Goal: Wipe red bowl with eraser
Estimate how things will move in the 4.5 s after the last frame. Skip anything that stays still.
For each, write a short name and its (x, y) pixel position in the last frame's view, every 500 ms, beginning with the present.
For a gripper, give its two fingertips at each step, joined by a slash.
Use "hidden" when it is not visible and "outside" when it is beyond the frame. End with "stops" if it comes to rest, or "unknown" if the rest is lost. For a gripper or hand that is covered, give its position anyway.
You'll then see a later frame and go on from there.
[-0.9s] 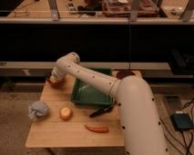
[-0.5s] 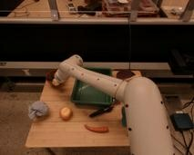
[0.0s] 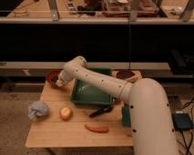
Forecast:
black eraser: (55, 79) (58, 77) (57, 75) (52, 75) (52, 76) (55, 77) (57, 77) (59, 74) (53, 74) (51, 76)
robot's right gripper: (60, 82)/(59, 83) (63, 80)/(62, 81) (61, 76)/(61, 77) (56, 76)/(56, 77) (56, 79)/(56, 79) (60, 81)/(59, 82) (63, 80)/(63, 81) (64, 76)/(64, 77) (58, 75)/(57, 76) (55, 78)/(54, 79)

